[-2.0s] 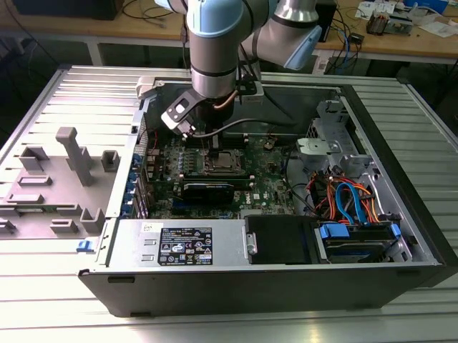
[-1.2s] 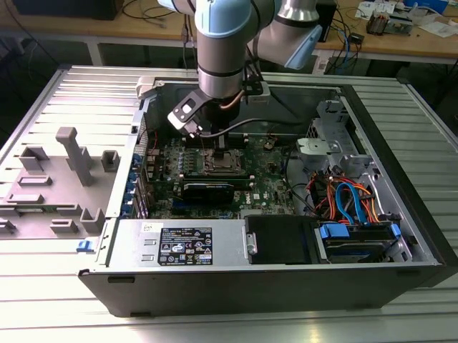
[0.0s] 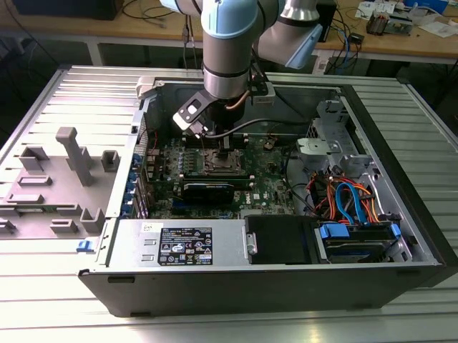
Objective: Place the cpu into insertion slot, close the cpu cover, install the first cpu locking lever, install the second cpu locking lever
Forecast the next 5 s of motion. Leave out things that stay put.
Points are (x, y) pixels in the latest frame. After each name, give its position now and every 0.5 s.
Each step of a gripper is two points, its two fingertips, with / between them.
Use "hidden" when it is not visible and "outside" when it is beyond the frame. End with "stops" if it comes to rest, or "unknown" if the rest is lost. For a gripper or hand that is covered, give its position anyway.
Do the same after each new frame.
gripper: (222, 157)/(222, 157) (222, 157)/(222, 157) (222, 157)/(222, 157) (223, 156)/(223, 156) (223, 154)/(223, 154) (223, 153)/(223, 153) (223, 152)/(223, 152) (223, 150)/(223, 150) (223, 148)/(223, 148) (223, 144)/(223, 143) (224, 141)/(224, 141)

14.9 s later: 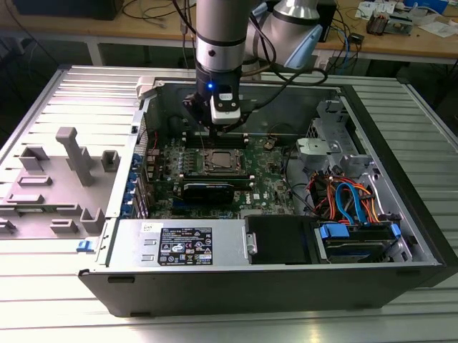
gripper: (214, 142)/(214, 142) (214, 142)/(213, 142) (213, 142)/(212, 142) (212, 142)/(212, 142) (213, 142)/(212, 142) (211, 142)/(211, 142) (203, 142)/(203, 142) (202, 143)/(202, 143) (196, 143)/(195, 143) (192, 143)/(191, 143) (191, 140)/(191, 140)

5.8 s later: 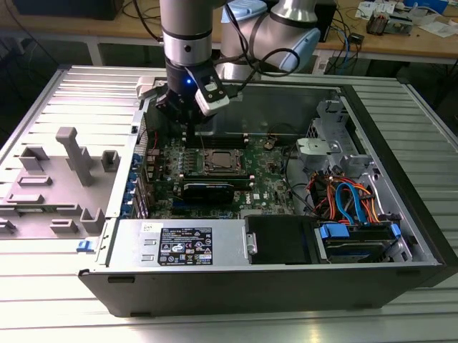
silver cpu locking lever: (202, 138) (202, 138) (203, 137) (204, 137) (208, 139) (211, 140) (215, 141) stops
gripper: (191, 136)/(191, 136) (192, 134)/(191, 134) (194, 133)/(194, 133) (198, 133)/(198, 133) (205, 133)/(205, 133) (206, 133)/(205, 133) (206, 133)/(206, 133) (207, 133)/(207, 133) (207, 133)/(207, 133) (209, 133)/(209, 133) (214, 135)/(213, 135)

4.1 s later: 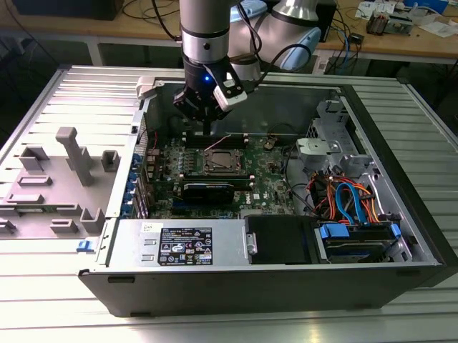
gripper: (207, 133)/(207, 133) (210, 133)/(210, 133) (214, 135)/(214, 135) (215, 137)/(214, 137) (216, 138)/(216, 138) (220, 137)/(219, 138) (223, 139)/(223, 139) (227, 142)/(226, 142) (227, 144)/(227, 144) stops

